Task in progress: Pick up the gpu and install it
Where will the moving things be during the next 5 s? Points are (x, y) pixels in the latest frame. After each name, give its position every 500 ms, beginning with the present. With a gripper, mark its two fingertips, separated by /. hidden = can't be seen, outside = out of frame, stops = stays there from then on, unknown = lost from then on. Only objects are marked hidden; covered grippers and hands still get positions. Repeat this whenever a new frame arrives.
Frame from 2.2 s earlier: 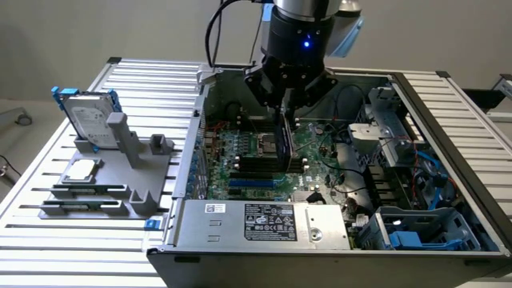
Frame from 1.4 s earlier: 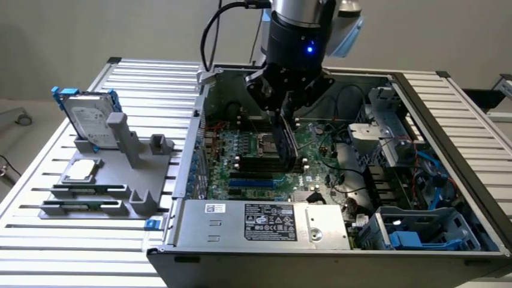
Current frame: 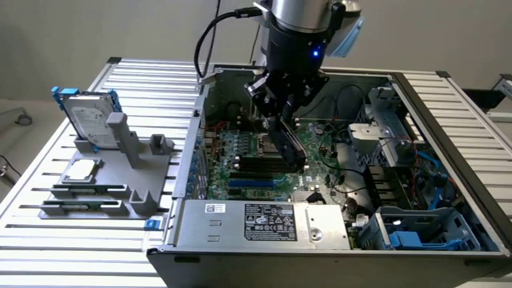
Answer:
black graphics card: (280, 135) (279, 135) (278, 135) (277, 135) (276, 136) (276, 136) (275, 137) (275, 138) (274, 139) (274, 141) (272, 144)
gripper: (282, 124)/(273, 127) (281, 125)/(273, 128) (280, 126)/(273, 130) (280, 127)/(273, 131) (279, 128)/(273, 133) (278, 129)/(273, 134) (278, 130)/(273, 135) (277, 131)/(274, 137) (277, 131)/(274, 138) (276, 133)/(274, 140) (274, 136)/(273, 143)

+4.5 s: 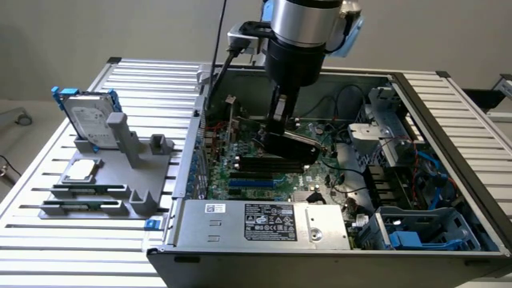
black graphics card: (274, 141) (272, 144) (271, 146) (269, 149) (267, 152) (265, 155) (263, 156) (261, 158) (259, 159) (257, 161) (255, 162)
gripper: (276, 133)/(274, 140) (274, 136)/(273, 143) (272, 140)/(271, 146) (271, 142)/(271, 149) (270, 145)/(270, 152) (267, 148)/(268, 155) (265, 149)/(265, 156) (261, 151)/(262, 158) (258, 152)/(258, 159) (258, 155)/(258, 162) (255, 157)/(255, 164)

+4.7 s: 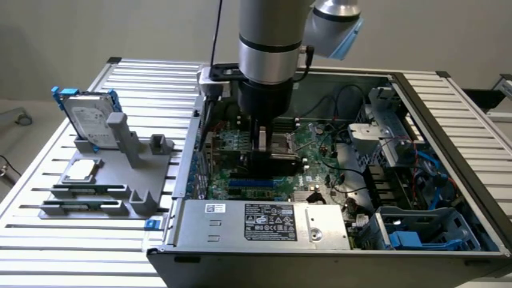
black graphics card: (256, 162) (255, 163) (254, 163) (252, 164) (252, 165) (252, 166) (251, 167) stops
gripper: (257, 156)/(257, 163) (254, 157)/(254, 164) (253, 158)/(253, 165) (252, 159)/(252, 166) (251, 159)/(252, 167) (251, 160)/(251, 168) (251, 161)/(251, 169) stops

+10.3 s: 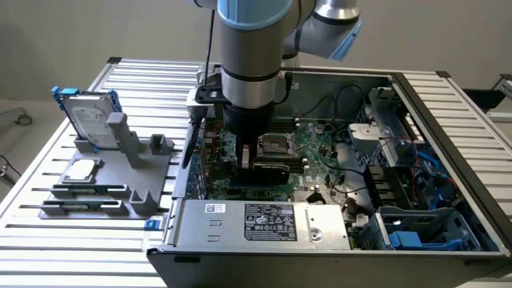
gripper: (246, 167)/(245, 175) (245, 167)/(245, 174) (245, 167)/(245, 174) (246, 165)/(245, 175) (246, 157)/(245, 173) (246, 150)/(245, 166) (246, 147)/(245, 163) (246, 149)/(245, 161) (246, 154)/(246, 156) stops

